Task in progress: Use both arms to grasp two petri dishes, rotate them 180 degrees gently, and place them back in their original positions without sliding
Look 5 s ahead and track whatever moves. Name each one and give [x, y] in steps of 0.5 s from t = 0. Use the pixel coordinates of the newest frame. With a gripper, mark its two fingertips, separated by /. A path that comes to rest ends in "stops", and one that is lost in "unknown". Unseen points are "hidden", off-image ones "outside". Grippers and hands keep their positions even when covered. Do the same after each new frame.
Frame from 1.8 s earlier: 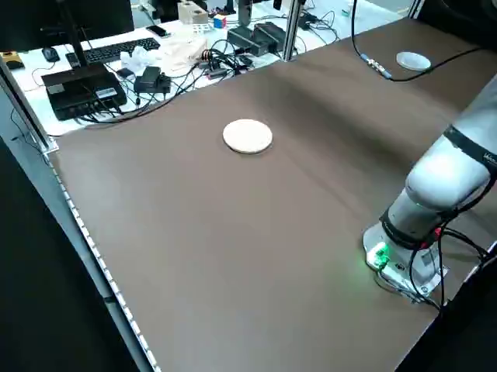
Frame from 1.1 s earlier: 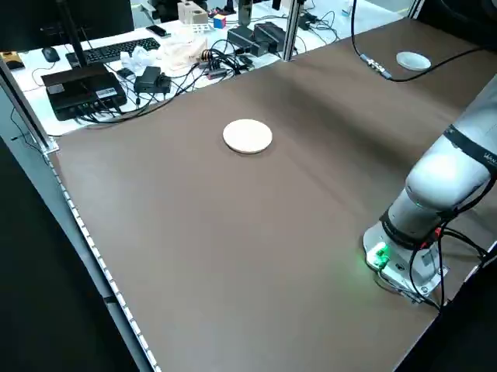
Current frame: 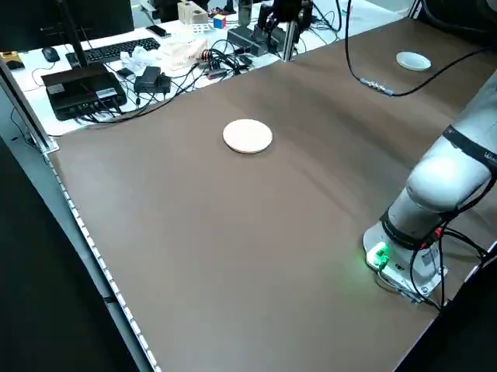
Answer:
clear petri dish: [237, 137] [237, 137] [237, 137] [237, 137] [237, 137] [237, 137] [237, 137] [237, 137] [237, 137] [236, 137] [238, 121]
black two-finger gripper: [266, 40]/[295, 43] [256, 63]/[282, 70] [246, 86]/[269, 96] [241, 108]/[258, 118] [240, 123]/[253, 132] [241, 135]/[250, 143] [241, 139]/[251, 147] [244, 142]/[250, 147] [245, 143]/[249, 146] [245, 143]/[248, 145] [248, 126]/[251, 128]

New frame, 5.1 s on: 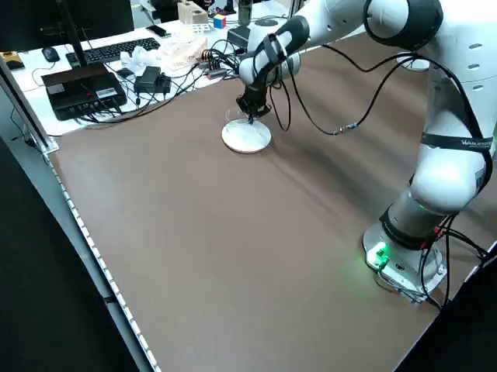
clear petri dish: [238, 117] [244, 115] [250, 113] [253, 118] [253, 123] [253, 129] [252, 133] [251, 136] stops
black two-finger gripper: [249, 122]/[252, 123] [254, 117]/[257, 118] [259, 111]/[262, 112] [256, 113]/[257, 114] [253, 118]/[253, 119] [250, 123]/[248, 124] [247, 127]/[245, 127] [246, 131]/[242, 128] [245, 132]/[240, 127] [245, 125]/[243, 120] [248, 104]/[253, 97]

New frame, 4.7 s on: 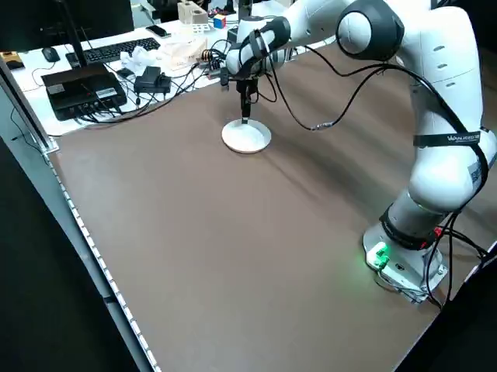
black two-finger gripper: [245, 123]/[245, 117] [250, 95]/[258, 87] [256, 66]/[271, 57] outside outside outside outside outside outside [285, 13]/[308, 9] [282, 14]/[306, 9]

